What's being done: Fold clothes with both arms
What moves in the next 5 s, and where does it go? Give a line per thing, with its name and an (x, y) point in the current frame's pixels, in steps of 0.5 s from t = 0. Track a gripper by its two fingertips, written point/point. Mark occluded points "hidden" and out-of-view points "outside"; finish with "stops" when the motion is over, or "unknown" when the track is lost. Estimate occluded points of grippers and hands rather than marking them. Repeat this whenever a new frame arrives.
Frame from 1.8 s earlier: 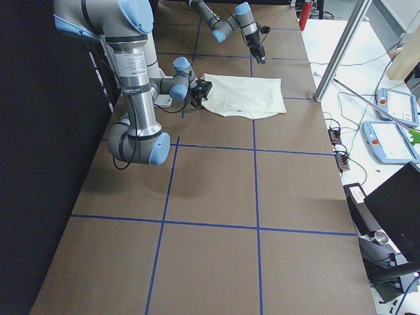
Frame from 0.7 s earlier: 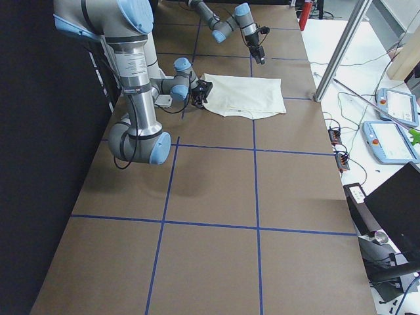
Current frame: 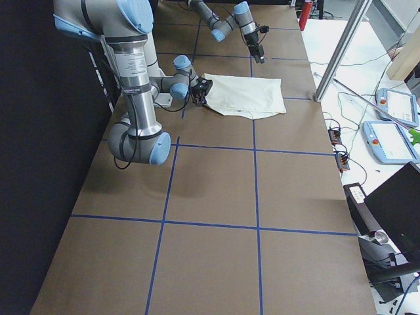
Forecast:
cream garment: (244, 96) (244, 97) (243, 97) (243, 97) (242, 97) (240, 97) (230, 99) (214, 101) (218, 102) (223, 106) (226, 108)
robot's left gripper: (259, 63)/(263, 64) (233, 72)/(237, 72) (210, 73)/(214, 75) (201, 77)/(205, 80) (199, 78)/(202, 80) (200, 78)/(200, 78) (195, 69)/(195, 70) (190, 59)/(190, 59) (213, 65)/(213, 65) (231, 75)/(231, 75) (240, 85)/(240, 85)
robot's right gripper: (206, 104)/(205, 104) (204, 99)/(204, 99) (203, 99)/(203, 100) (203, 99)/(203, 100) (203, 99)/(203, 100) (203, 99)/(203, 100) (187, 91)/(187, 91) (183, 83)/(183, 84) (197, 90)/(197, 90) (215, 99)/(214, 100) (228, 108)/(228, 109)

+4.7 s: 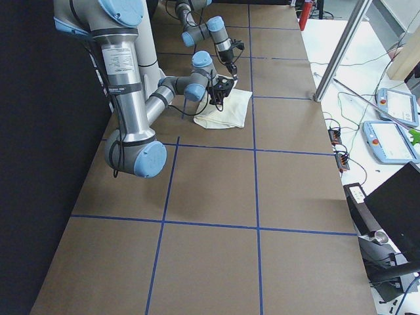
cream garment: (224, 107) (227, 108) (230, 109) (232, 110) stops
robot's left gripper: (235, 79)/(235, 79) (243, 85)/(243, 85) (248, 75)/(249, 76) (238, 78)/(238, 78) (224, 86)/(224, 86) (219, 88)/(219, 88) (207, 88)/(207, 88) (211, 79)/(211, 79) (218, 81)/(218, 81) (221, 86)/(221, 86) (223, 89)/(222, 89)
robot's right gripper: (221, 103)/(220, 103) (232, 109)/(232, 110) (240, 113)/(240, 114) (243, 113)/(243, 114) stops

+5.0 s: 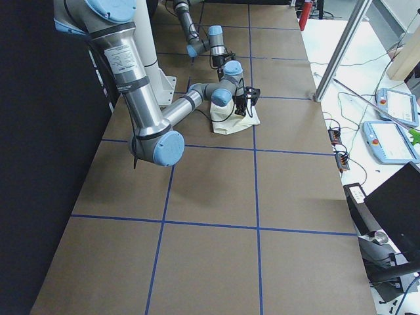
robot's left gripper: (223, 89)/(223, 89) (221, 89)/(221, 89) (215, 88)/(215, 88) (213, 88)/(213, 89) (212, 89)/(212, 89) (213, 90)/(212, 91) (213, 92)/(213, 92) (213, 91)/(213, 91) (210, 86)/(210, 86) (210, 86)/(210, 86) (216, 80)/(215, 80)

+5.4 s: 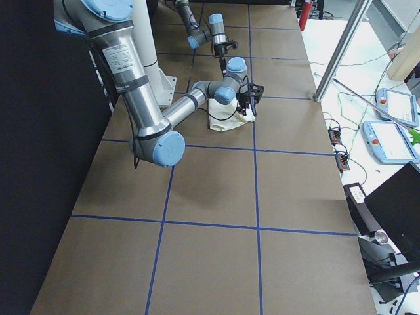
robot's left gripper: (226, 78)/(227, 78) (235, 84)/(235, 84) (240, 88)/(241, 88) (241, 89)/(241, 90) (242, 89)/(243, 89) (242, 82)/(242, 82) (243, 82)/(243, 82) (247, 80)/(247, 80) (250, 63)/(251, 63) (255, 34)/(253, 36) outside/(258, 2)
robot's right gripper: (247, 108)/(245, 115) (245, 110)/(242, 116) (245, 110)/(242, 117) (245, 110)/(242, 117) (245, 111)/(242, 118) (245, 112)/(242, 118) (245, 112)/(242, 119) (245, 111)/(242, 118) (248, 113)/(244, 120) (257, 132)/(254, 147) (259, 161)/(260, 181)

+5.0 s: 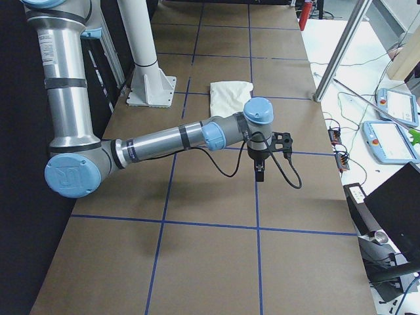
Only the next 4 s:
robot's left gripper: (261, 1)/(258, 5) outside outside outside outside outside outside outside outside
robot's right gripper: (260, 158)/(260, 178) (245, 178)/(246, 201) (239, 185)/(239, 208) (237, 187)/(236, 210) stops

